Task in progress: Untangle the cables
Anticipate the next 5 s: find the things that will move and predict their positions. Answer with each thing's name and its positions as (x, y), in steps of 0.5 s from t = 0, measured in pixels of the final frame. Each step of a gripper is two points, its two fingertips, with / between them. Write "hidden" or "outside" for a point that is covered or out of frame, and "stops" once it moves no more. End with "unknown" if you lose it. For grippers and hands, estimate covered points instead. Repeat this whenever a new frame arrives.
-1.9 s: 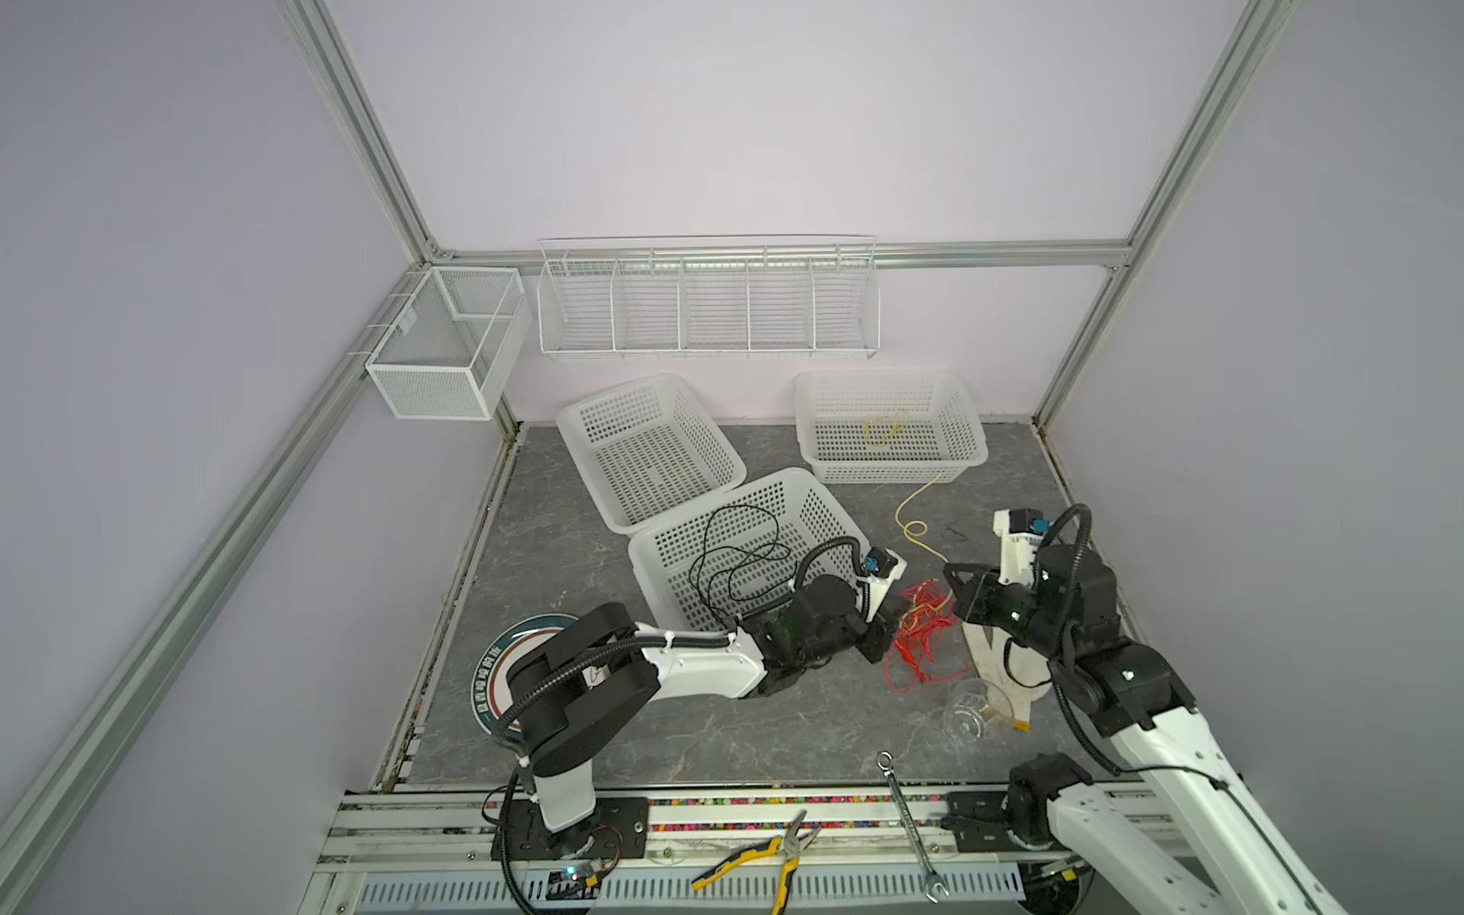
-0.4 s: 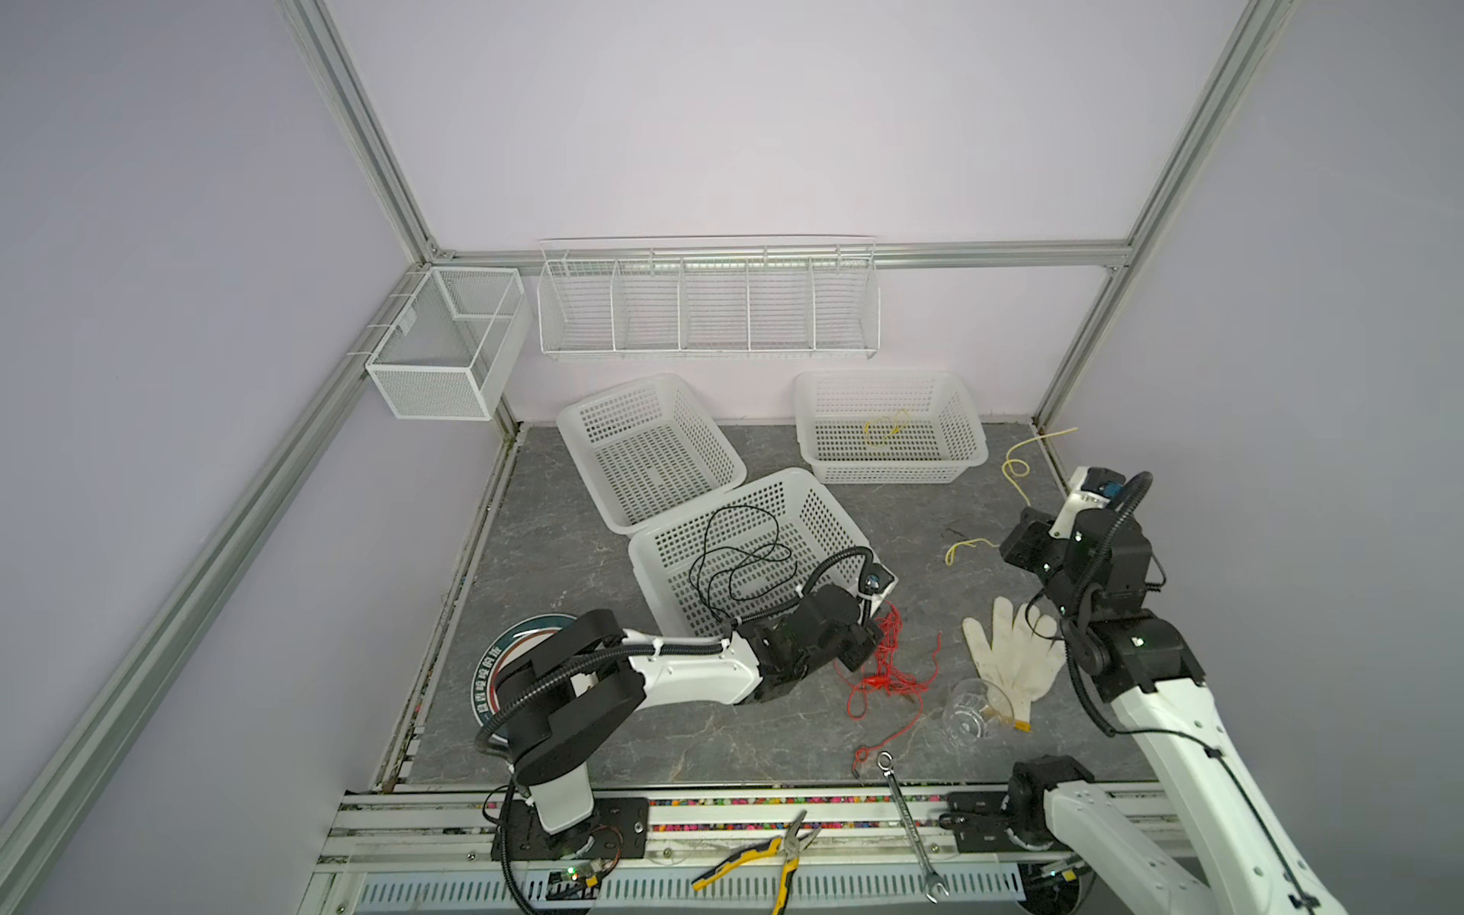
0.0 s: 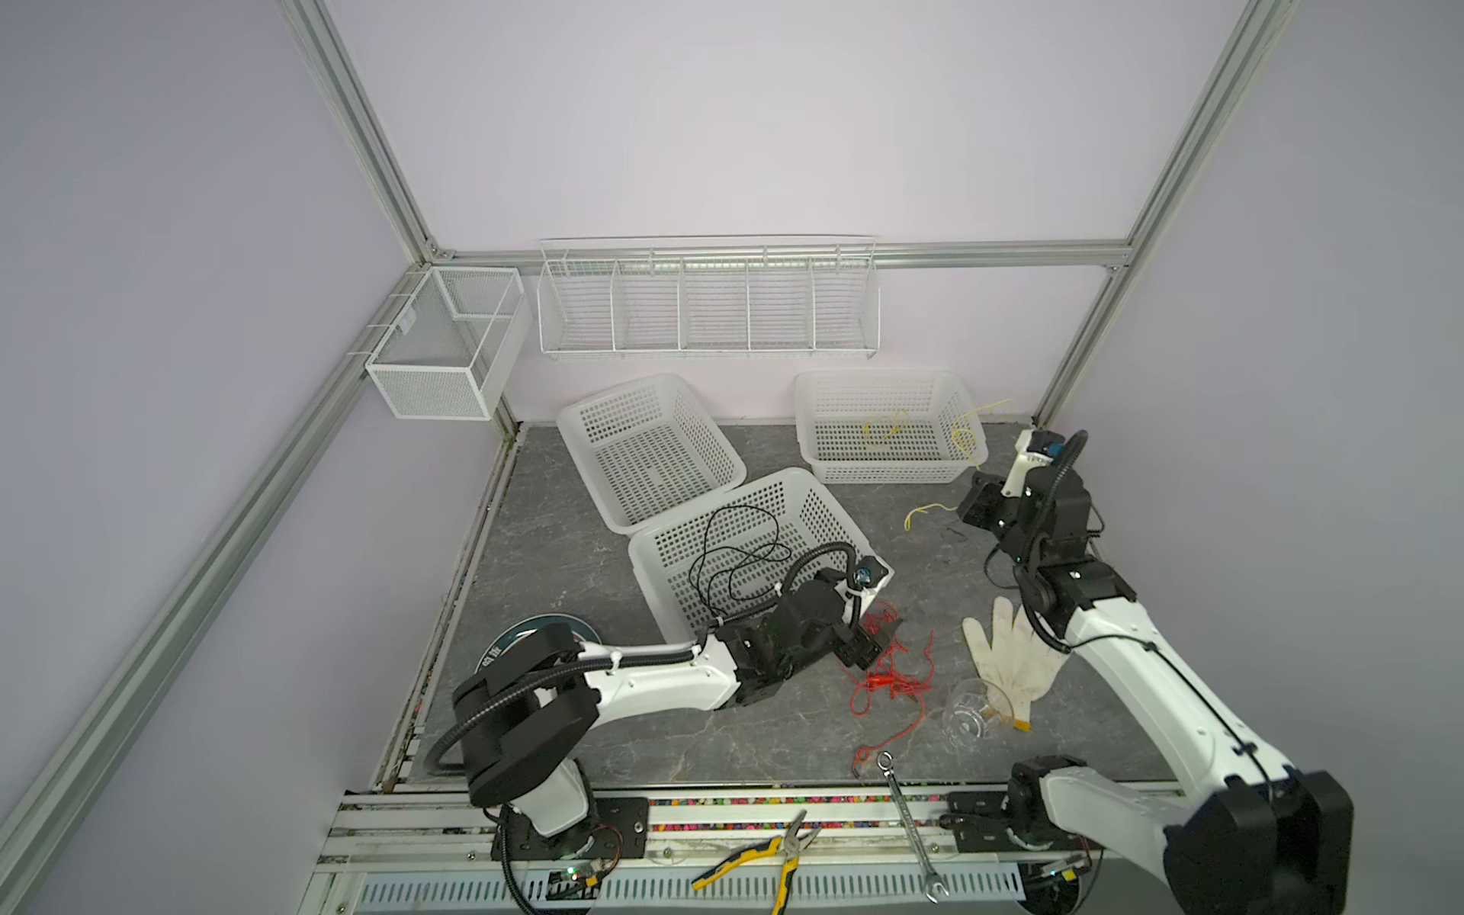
yellow cable: (956, 474) (906, 398) (885, 396) (883, 421) stops
red cable: (890, 711) (890, 711) (890, 711) (890, 711) (890, 711) (890, 711) (890, 711) (891, 705) (892, 693) (910, 635) (918, 574)
red cable: (883, 654) (878, 650) (878, 650) (878, 650) (878, 650) (878, 650) (883, 651) (892, 655) (904, 660) (915, 662) (905, 651)
red cable: (883, 645) (876, 640) (876, 640) (876, 640) (876, 640) (876, 640) (882, 642) (892, 648) (904, 657) (918, 664) (909, 653)
left gripper: (887, 627)/(897, 634) (839, 615)/(862, 618) (796, 602)/(819, 602) (796, 604)/(819, 602) (798, 628)/(821, 624) (815, 657)/(836, 658) (845, 679)/(860, 686) (867, 682)/(876, 691) (880, 670)/(884, 677) (901, 635)/(904, 642) (902, 590)/(904, 597)
right gripper: (958, 506)/(963, 512) (901, 437)/(904, 444) (867, 425)/(869, 435) (867, 425)/(865, 442) (876, 436)/(876, 460) (900, 503)/(906, 530) (922, 554)/(930, 581) (927, 585)/(938, 611) (921, 605)/(934, 630) (922, 611)/(933, 636) (932, 599)/(942, 625)

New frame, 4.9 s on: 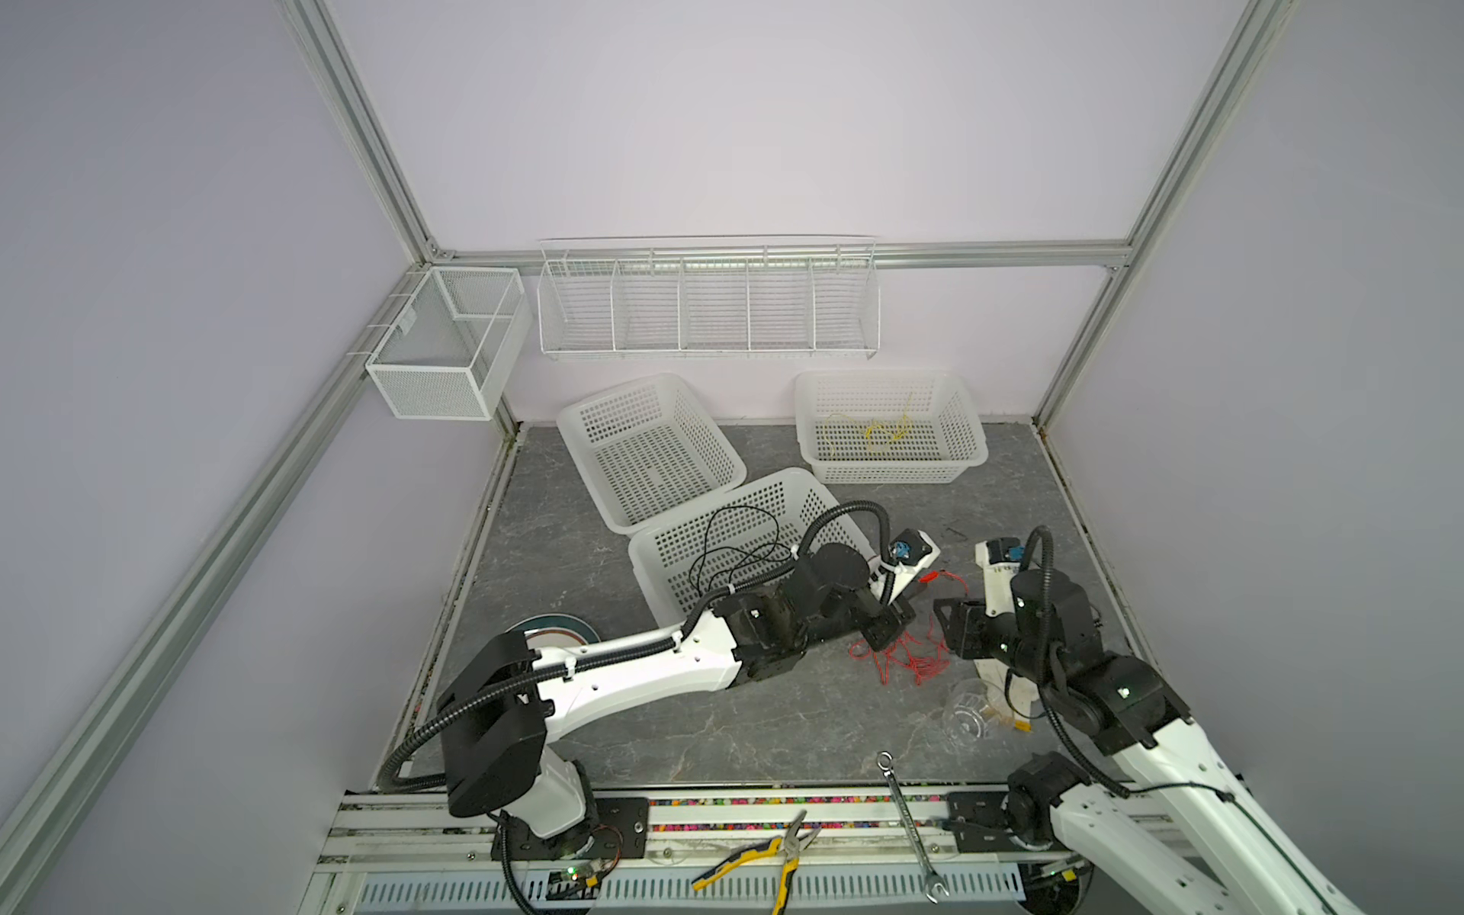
red cable: (926, 586) (885, 526) hidden hidden hidden hidden hidden (663, 487) stops
red cable: (913, 657) (892, 640) (892, 640) (892, 640) (892, 640) (892, 640) (892, 640) (892, 640) (892, 640) (901, 635) (913, 627)
left gripper: (910, 604)/(913, 611) (867, 533)/(872, 540) (745, 479)/(753, 483) (675, 453)/(684, 455) (682, 471)/(691, 473) (684, 470)/(702, 471) (723, 511)/(745, 512) (771, 566)/(792, 568) (772, 570)/(795, 572) (787, 578)/(810, 579) (809, 584)/(832, 587)
right gripper: (933, 602)/(943, 627) (926, 590)/(938, 618) (911, 584)/(922, 612) (900, 581)/(911, 608) (895, 581)/(907, 608) (893, 585)/(903, 611) (877, 601)/(889, 625) (866, 617)/(880, 640) (891, 618)/(898, 640) (900, 619)/(905, 631) (913, 611)/(915, 620)

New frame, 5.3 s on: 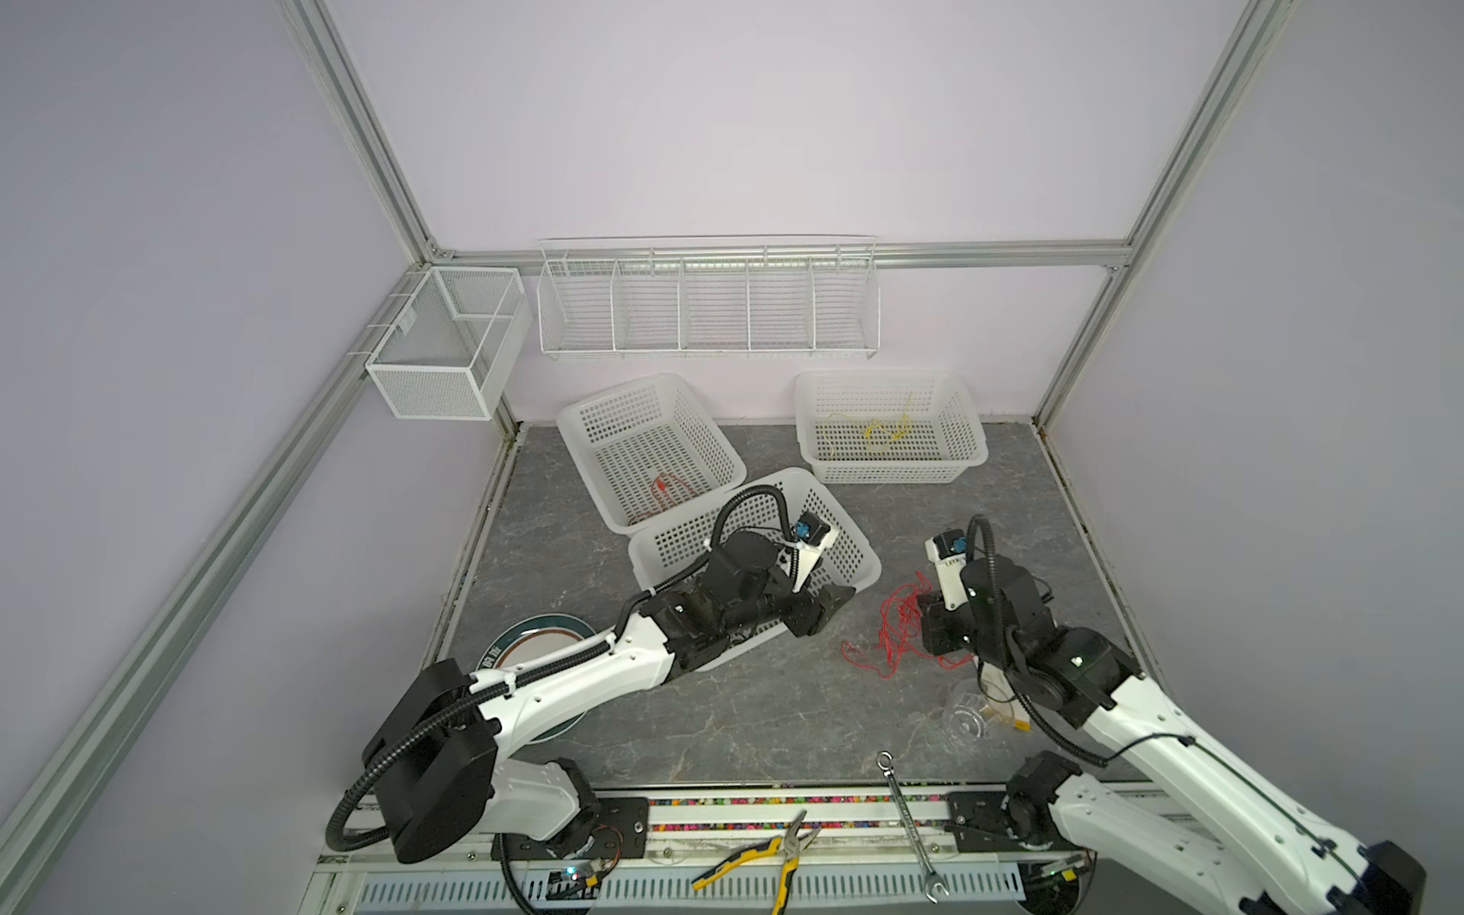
red cable: (890, 634) (907, 628) (914, 617) (905, 610) (904, 607) (904, 604) (900, 601) (871, 574) (829, 545) (767, 542) (720, 539)
red cable: (910, 622) (918, 603) (921, 582) (917, 576) (915, 574) (915, 572) (927, 584) (945, 586) (959, 586) (962, 590) (966, 596)
red cable: (920, 620) (922, 596) (924, 576) (921, 571) (920, 570) (920, 570) (934, 585) (956, 599) (986, 615) (1009, 627) (1028, 638)
left gripper: (833, 586)/(856, 590) (848, 601)/(868, 606) (871, 640)/(891, 648) (883, 639)/(899, 648) (892, 636)/(905, 643) (890, 642)/(897, 649) (874, 632)/(879, 639) (822, 602)/(827, 609) (744, 557)/(751, 562) (674, 543)/(681, 546) (619, 539)/(626, 541)
right gripper: (920, 599)/(922, 608) (929, 578)/(932, 587) (932, 560)/(935, 569) (923, 555)/(928, 565) (919, 552)/(923, 561) (917, 549)/(922, 558) (922, 584)/(924, 593) (939, 585)/(941, 594) (961, 584)/(963, 593) (982, 590)/(985, 600) (1004, 598)/(1007, 607)

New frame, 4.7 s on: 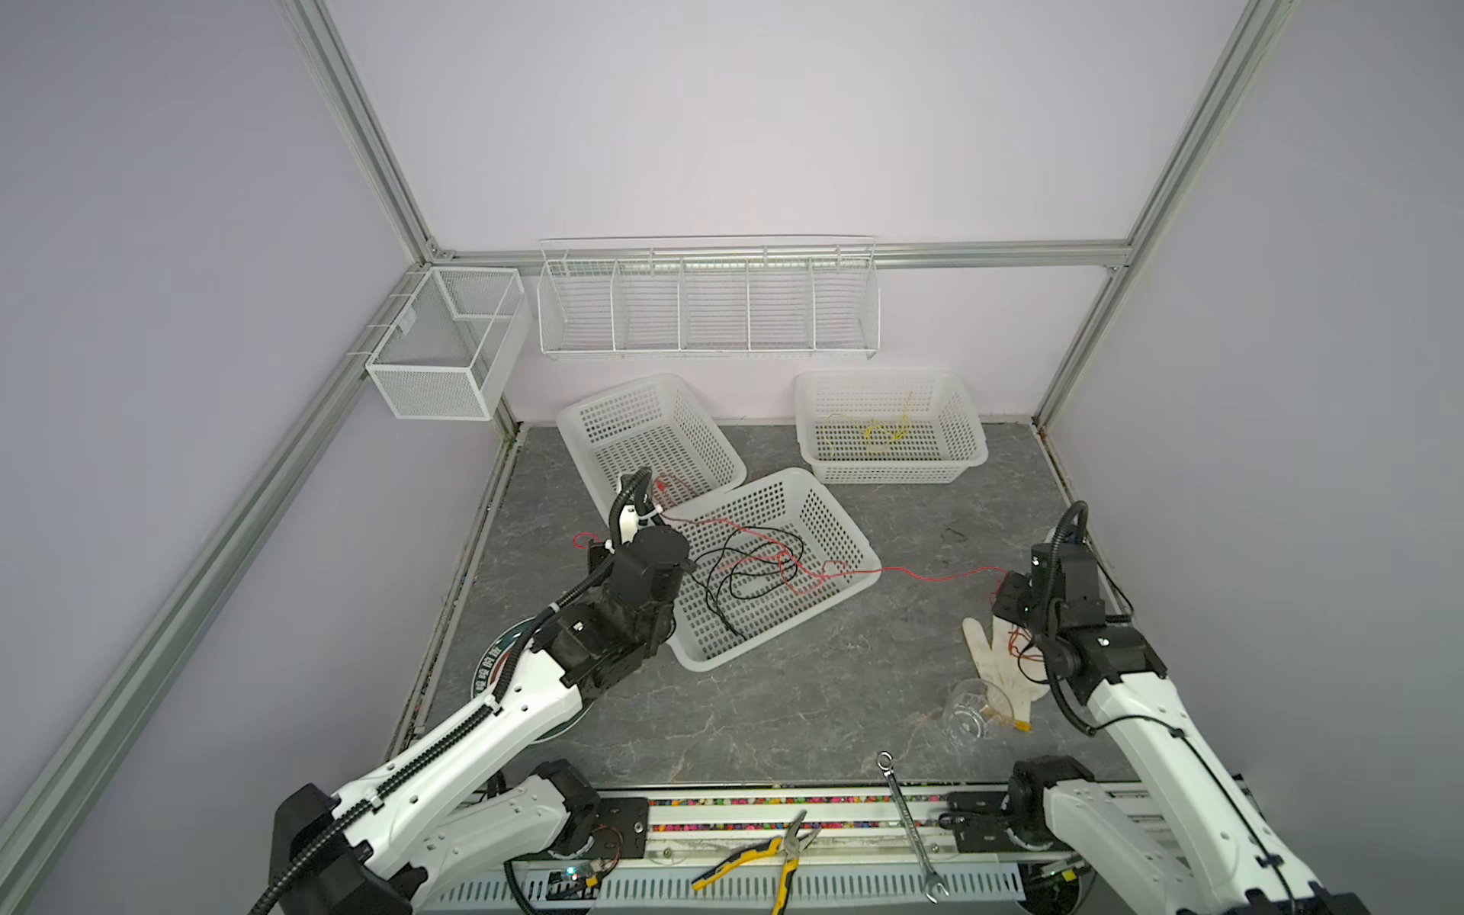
red cable: (732, 544) (709, 535) (609, 537) (628, 506) (666, 487) (681, 482) (669, 486) stops
red cable: (1020, 634) (1036, 641) (1046, 645) (1033, 629) (1002, 611) (989, 611) (980, 607) (976, 603) (974, 602) (974, 602) (963, 592)
left gripper: (638, 540)/(645, 542) (602, 538)/(609, 540) (569, 527)/(576, 529) (585, 498)/(592, 501) (650, 453)/(659, 455) (671, 457)/(689, 459) (726, 472)/(748, 476) (828, 541)/(851, 544) (889, 589)/(911, 595) (914, 608)/(927, 616) (913, 596)/(919, 603)
right gripper: (995, 595)/(997, 604) (1012, 600)/(1015, 610) (1030, 603)/(1033, 613) (1025, 598)/(1027, 608) (1000, 597)/(1002, 606) (990, 588)/(992, 597) (983, 578)/(985, 587) stops

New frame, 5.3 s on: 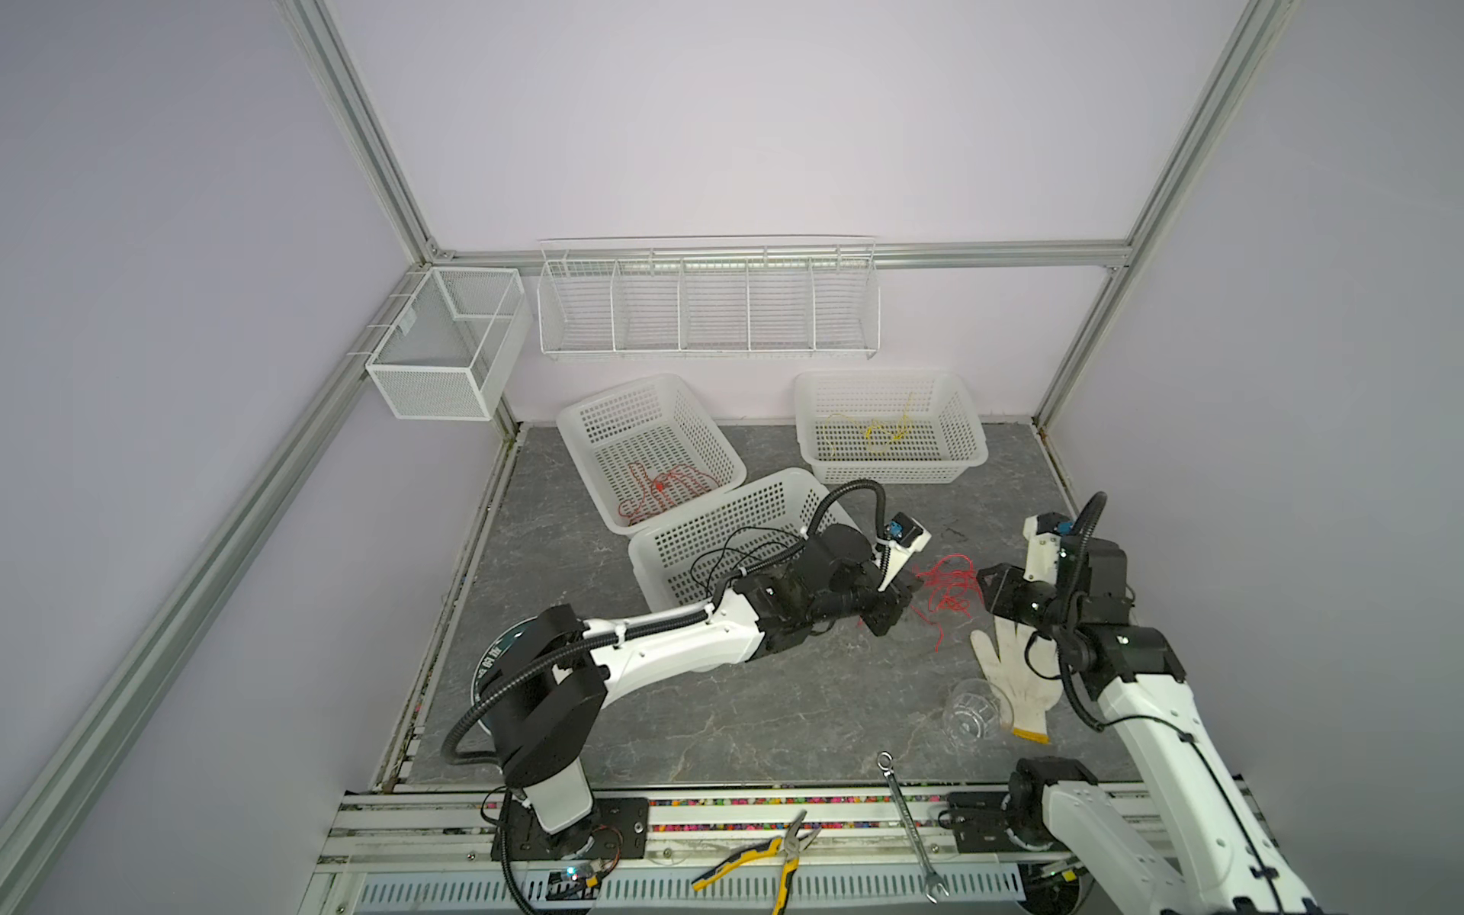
red cable: (931, 592) (913, 592) (904, 595) (899, 592) (904, 597) (891, 600) (901, 585) (911, 581) stops
red cable: (954, 583) (933, 582) (922, 587) (913, 572) (931, 576) (906, 583) (923, 561) (940, 553) (955, 553) (962, 542) (965, 543)
left gripper: (913, 588)/(917, 595) (893, 585)/(898, 591) (881, 583)/(886, 590) (872, 592)/(876, 599) (867, 595)/(872, 602) (869, 599)/(873, 606) (883, 577)/(888, 584) (897, 564)/(902, 571) (909, 557)/(913, 564) (908, 551)/(913, 558) (891, 556)/(896, 563)
right gripper: (977, 572)/(981, 583) (962, 572)/(968, 588) (946, 570)/(957, 592) (958, 565)/(968, 592) (984, 560)/(991, 590) (963, 554)/(978, 591) (960, 572)/(974, 614) (951, 574)/(966, 617) (942, 561)/(958, 604) (955, 556)/(965, 592) (976, 558)/(977, 582)

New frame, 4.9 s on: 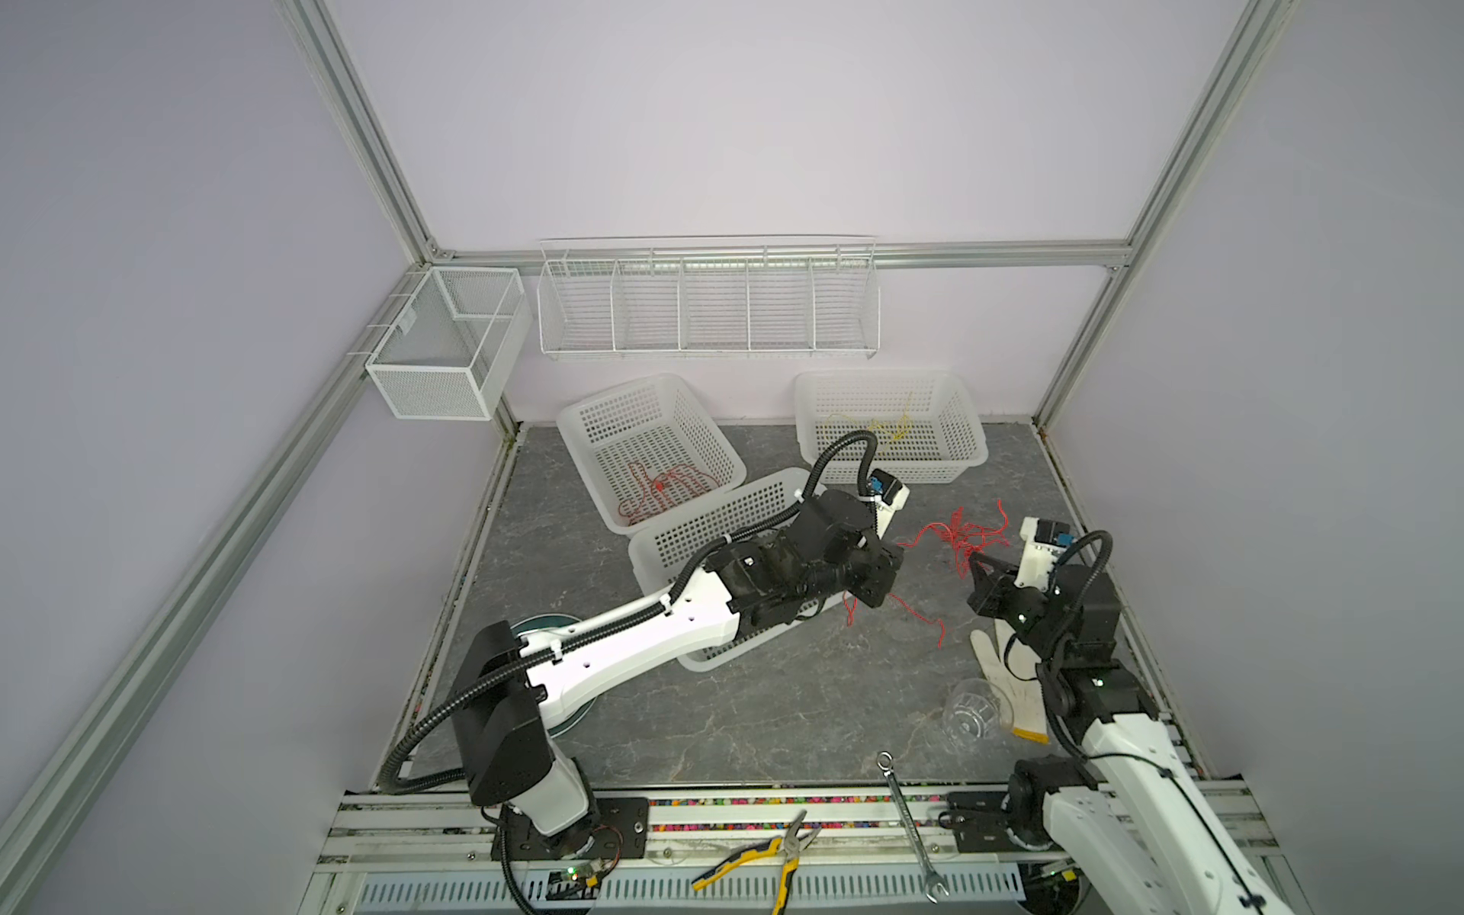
red cable: (926, 572) (901, 597) (890, 597) (895, 608) (907, 586) (868, 494) (767, 417) (707, 432) (689, 460) stops
red cable: (965, 540) (965, 556) (952, 553) (955, 550) (963, 554) (963, 560) (958, 559) (956, 568) (942, 576) (930, 572) (922, 570)
left gripper: (899, 551)/(904, 558) (858, 574)/(865, 581) (858, 591)/(866, 597) (862, 616)/(870, 623) (854, 607)/(861, 614) (803, 532)/(810, 538) (731, 467)/(738, 471) (696, 472)/(703, 475) (670, 481)/(686, 483) stops
right gripper: (970, 556)/(972, 581) (1002, 565)/(997, 586) (992, 552)/(993, 573) (984, 552)/(985, 567) (978, 560)/(979, 571) (979, 569)/(980, 578) (981, 571)/(981, 583) (981, 570)/(979, 587) (971, 565)/(970, 592) (960, 558)/(965, 590) (956, 556)/(963, 590)

